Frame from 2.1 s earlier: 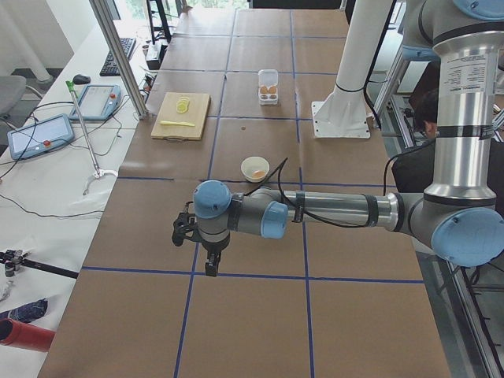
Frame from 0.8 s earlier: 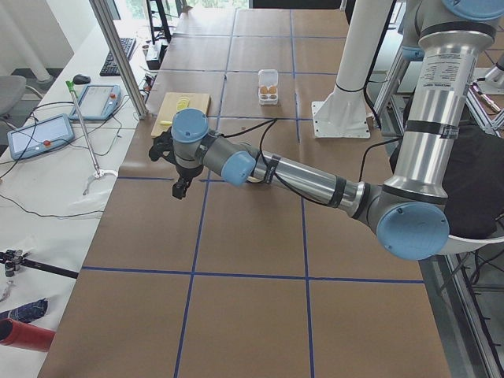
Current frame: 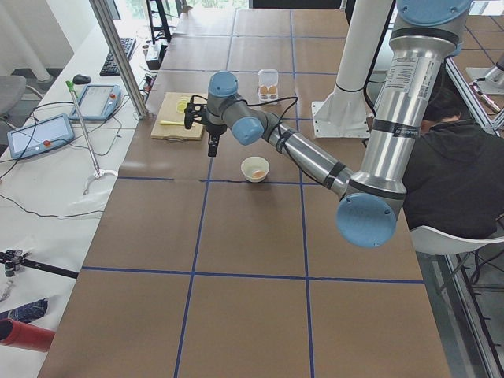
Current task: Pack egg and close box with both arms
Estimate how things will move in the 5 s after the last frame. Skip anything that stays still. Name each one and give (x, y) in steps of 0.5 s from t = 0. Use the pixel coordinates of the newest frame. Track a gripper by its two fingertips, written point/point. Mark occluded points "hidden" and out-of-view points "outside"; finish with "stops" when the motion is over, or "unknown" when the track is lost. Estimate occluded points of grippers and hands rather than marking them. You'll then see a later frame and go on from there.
robot's left gripper: (211, 156)/(214, 136) (236, 163)/(233, 145) (250, 168)/(246, 154) (254, 172)/(250, 159) (255, 175)/(251, 163) (257, 177)/(253, 165) (258, 178)/(254, 166) (258, 179)/(255, 167) stops

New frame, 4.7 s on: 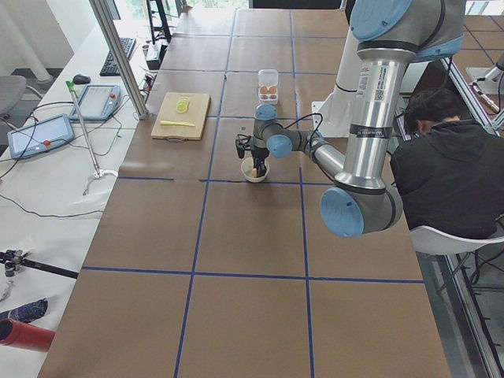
brown egg: (256, 172) (256, 165) (255, 157) (256, 138) (258, 115) (260, 92) (260, 88) stops
robot's left gripper: (258, 179)/(256, 170) (258, 176)/(256, 169) (258, 165)/(256, 157) (253, 137)/(252, 129) (257, 108)/(257, 99) (260, 95)/(261, 87) (260, 93)/(261, 85) (262, 95)/(263, 87) (263, 94)/(265, 81) (260, 90)/(263, 74) (251, 93)/(255, 78)
robot's right gripper: outside outside outside outside outside outside outside outside outside (244, 0)/outside (241, 16)/(243, 13)

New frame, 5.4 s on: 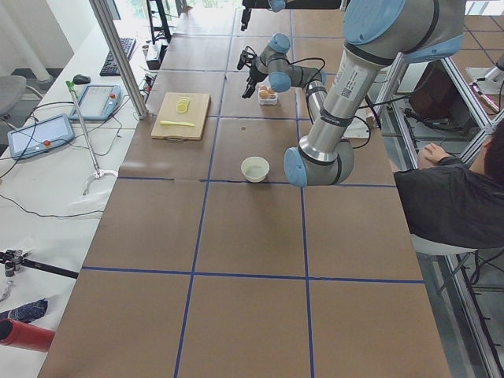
robot's left gripper: (244, 98)/(248, 83) (225, 109)/(232, 96) (203, 119)/(212, 106) (191, 123)/(202, 110) (190, 125)/(201, 112) (191, 132)/(203, 120) (193, 151)/(207, 139) (183, 181)/(202, 169) (172, 220)/(193, 205) (178, 250)/(199, 230) (188, 271)/(207, 249)
robot's right gripper: (243, 31)/(246, 29) (252, 50)/(254, 48) (262, 62)/(263, 60) (270, 71)/(270, 71) (267, 88)/(267, 88) (264, 93)/(264, 93) (251, 81)/(252, 79) (233, 57)/(234, 51) (230, 26)/(227, 18) (243, 11)/(240, 3) (248, 11)/(247, 4)

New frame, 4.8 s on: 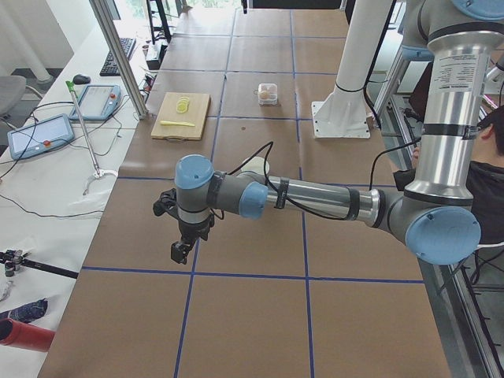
robot's left gripper: (184, 261)/(204, 240) (196, 286)/(212, 262) (202, 282)/(216, 257) (206, 269)/(215, 243) (207, 266)/(212, 238) (205, 271)/(209, 243) stops
robot's right gripper: (246, 13)/(244, 5) (252, 9)/(251, 3) (253, 8)/(253, 3) (253, 9)/(253, 4) (253, 9)/(254, 4) (253, 7)/(255, 2) stops

